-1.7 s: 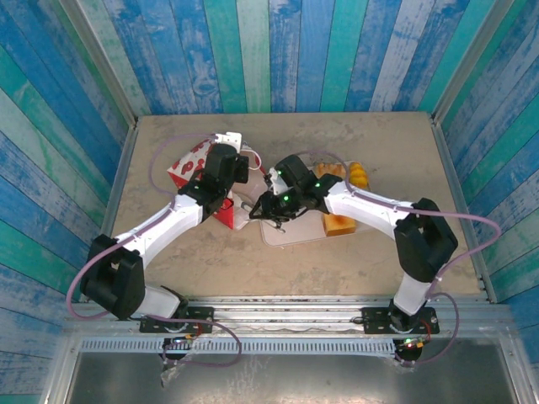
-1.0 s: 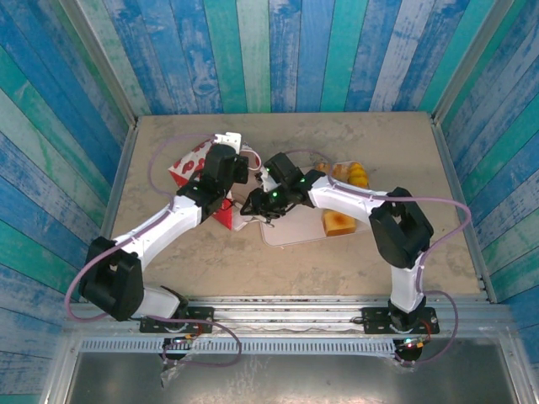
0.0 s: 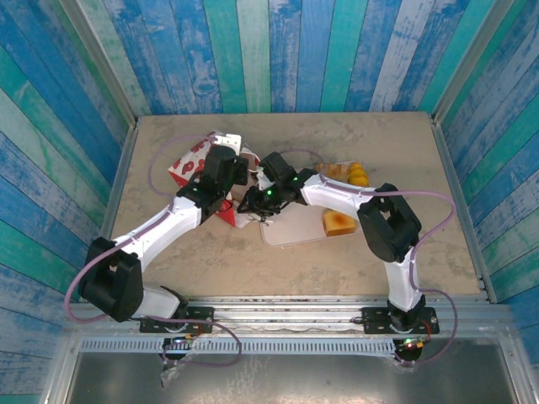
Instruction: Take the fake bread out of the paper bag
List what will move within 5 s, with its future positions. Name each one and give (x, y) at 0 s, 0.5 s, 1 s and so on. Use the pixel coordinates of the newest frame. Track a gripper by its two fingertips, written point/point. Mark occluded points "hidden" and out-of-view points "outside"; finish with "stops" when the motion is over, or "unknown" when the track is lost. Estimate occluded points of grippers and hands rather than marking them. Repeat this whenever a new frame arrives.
white-tipped metal tongs: (238, 204) (250, 206) (258, 207) (274, 208) (306, 212) (321, 213) (313, 214) (315, 206) (321, 201) stops
fake croissant: hidden (232, 184) (235, 184) (249, 180) (284, 177) (307, 179) (301, 189) (303, 185) stops
robot's right gripper: (239, 211)/(248, 213) (249, 212)/(258, 213) (256, 212)/(264, 213) (272, 216)/(280, 216) (304, 220)/(313, 220) (323, 218)/(332, 220) (309, 220)/(318, 223) (311, 208)/(321, 209) (322, 209)/(334, 207) (323, 206)/(335, 203) (319, 204)/(334, 199)

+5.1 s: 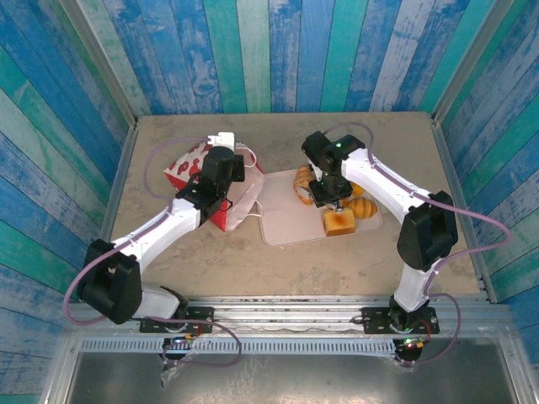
white-tipped metal tongs: (318, 199) (313, 197) (304, 193) (298, 192) (306, 194) (297, 194) (280, 208) (261, 207) (250, 202) (247, 194) (245, 187)
robot's left gripper: (232, 153)/(232, 153) (232, 153)/(232, 153) (232, 153)/(232, 153) (231, 154)/(231, 154) (231, 155)/(231, 155) (232, 156)/(232, 156) (232, 154)/(232, 154) (239, 155)/(239, 155) (241, 156)/(241, 156) stops
robot's right gripper: (319, 205)/(335, 199) (314, 204)/(328, 199) (300, 200)/(310, 197) (296, 201)/(307, 198) (303, 202)/(314, 199) (301, 199)/(312, 196) (275, 219)/(284, 217) (255, 217)/(264, 216) (248, 212)/(258, 213) (243, 194)/(254, 197) (244, 193)/(255, 197)

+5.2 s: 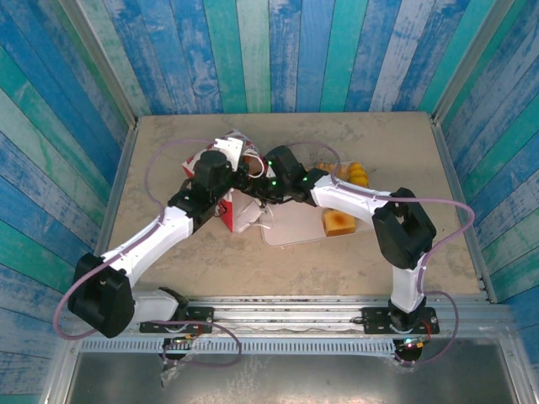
red and white paper bag: (227, 178) (227, 177) (226, 176) (225, 177) (223, 177) (220, 178) (219, 178) (218, 177) (216, 177) stops
white-tipped metal tongs: (244, 183) (240, 181) (236, 178) (234, 178) (237, 181) (247, 189) (251, 196) (256, 201) (263, 200) (266, 199) (279, 196)
braided orange bread: hidden hidden hidden hidden hidden (229, 176) (229, 176) (232, 176) (238, 175) (242, 173) (257, 167)
robot's left gripper: (244, 158)/(244, 158) (244, 157)/(244, 157) (245, 157)/(245, 157) (245, 158)/(245, 158) (238, 155)/(238, 155) (233, 150)/(233, 150) (232, 150)/(232, 150) (230, 146)/(230, 146) (228, 146)/(228, 146) stops
robot's right gripper: (243, 190)/(254, 194) (241, 184)/(251, 189) (237, 185)/(245, 189) (234, 186)/(240, 189) (238, 189)/(242, 191) (245, 195)/(251, 197) (244, 202)/(249, 204) (253, 203)/(258, 204) (258, 205)/(263, 206) (263, 205)/(268, 205) (277, 202)/(282, 203)

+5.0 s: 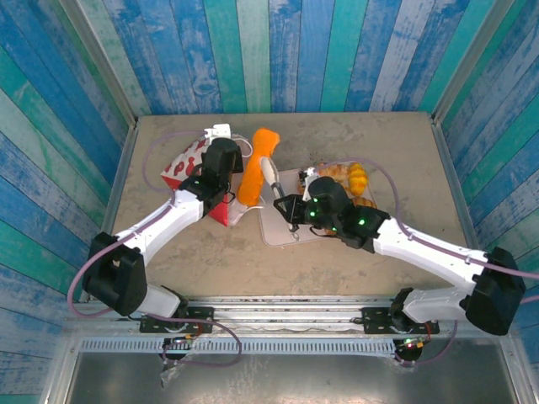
red and white paper bag: (212, 178) (211, 179) (200, 182) (196, 184) stops
white-tipped metal tongs: (279, 196) (307, 179) (317, 200) (308, 208) (302, 212) (293, 214) (286, 223) (283, 223) (285, 221) (287, 219) (288, 217)
braided orange bread: (257, 167) (290, 145) (297, 170) (296, 184) (296, 192) (292, 197) (285, 207) (285, 209) (287, 209) (290, 209) (292, 208)
robot's left gripper: (226, 146)/(226, 146) (224, 150)/(224, 150) (213, 154)/(213, 154) (204, 157)/(204, 157) stops
robot's right gripper: (276, 203)/(282, 203) (304, 188)/(311, 188) (314, 207)/(321, 205) (309, 222)/(315, 218) (306, 218)/(312, 214) (300, 220)/(305, 216) (288, 230)/(295, 226) (279, 236)/(290, 229) (277, 231)/(285, 227) (279, 234)/(286, 230) (284, 227)/(291, 225)

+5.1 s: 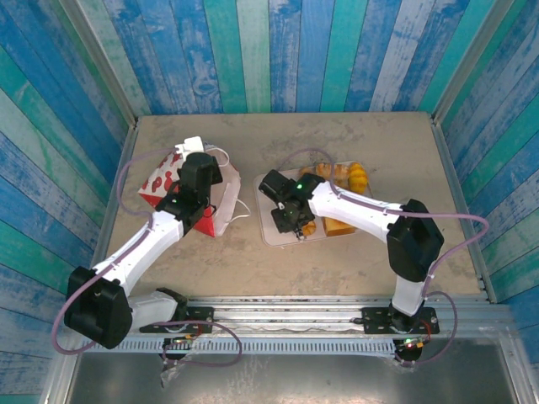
red and white paper bag: (194, 187) (194, 187) (194, 187) (195, 188) (198, 188) (206, 185) (212, 183) stops
white-tipped metal tongs: (289, 216) (293, 212) (293, 211) (289, 209) (277, 206) (265, 209) (257, 207) (245, 207) (241, 208) (237, 208) (234, 209)
robot's left gripper: (202, 157)/(202, 157) (202, 157)/(202, 157) (202, 157)/(202, 157) (205, 158)/(205, 158) (209, 157)/(209, 157) (219, 154)/(219, 154) (226, 154)/(226, 154) (231, 156)/(231, 156) (230, 160)/(231, 160) stops
robot's right gripper: (286, 225)/(293, 222) (290, 218)/(297, 216) (291, 223)/(298, 220) (287, 217)/(294, 215) (275, 213)/(282, 211) (263, 218)/(269, 216) (256, 215)/(262, 213) (242, 214)/(249, 213) (238, 213)/(246, 212) stops

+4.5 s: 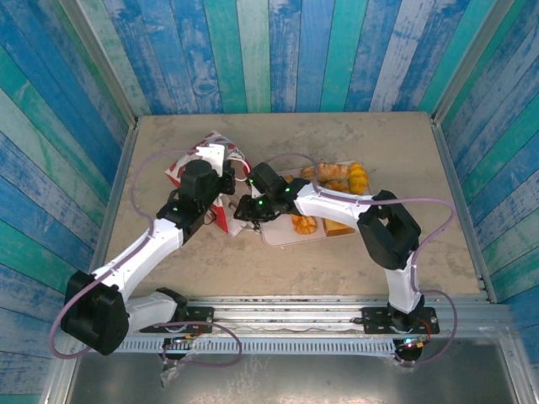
white-tipped metal tongs: (237, 208) (234, 210) (232, 210) (230, 207) (227, 202) (225, 196) (222, 193) (226, 196) (234, 201) (244, 207) (258, 215)
robot's right gripper: (235, 217)/(245, 218) (234, 214)/(243, 215) (226, 219)/(235, 219) (230, 213)/(240, 214) (226, 212)/(236, 214) (220, 205)/(232, 207) (220, 203)/(227, 205) (226, 204)/(233, 206) (234, 209)/(241, 210) (241, 213)/(248, 213) (252, 220)/(258, 219)

